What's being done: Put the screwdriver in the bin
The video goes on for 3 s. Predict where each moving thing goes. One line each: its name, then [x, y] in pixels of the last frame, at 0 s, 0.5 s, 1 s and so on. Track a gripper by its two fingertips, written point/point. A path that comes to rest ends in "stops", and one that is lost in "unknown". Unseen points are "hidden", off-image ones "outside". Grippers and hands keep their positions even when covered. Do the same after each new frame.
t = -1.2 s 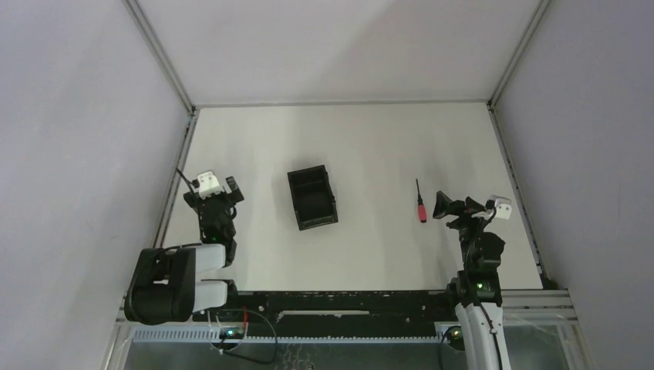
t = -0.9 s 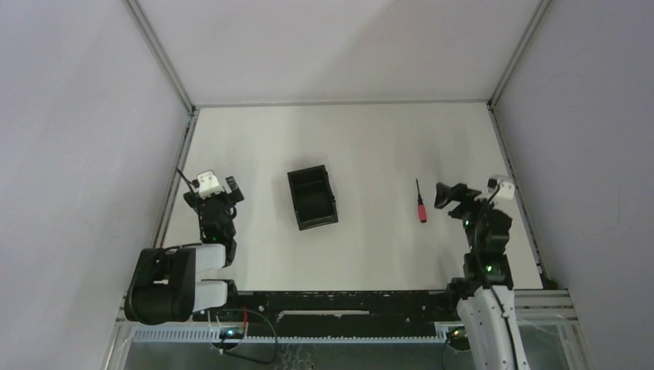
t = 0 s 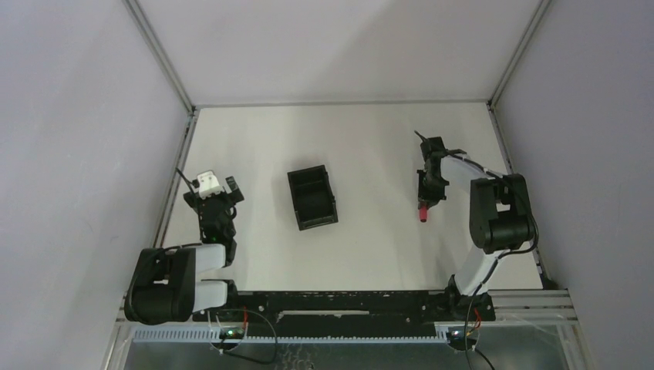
red-handled screwdriver: [421, 201] [412, 152] [339, 162] [307, 183] [315, 202] stops
right gripper: [419, 207]/[426, 207] [408, 161]/[417, 160] [338, 170]/[347, 168] [307, 190]/[315, 186] [316, 189]/[324, 189] [359, 165]/[371, 178] [426, 209]/[440, 215]

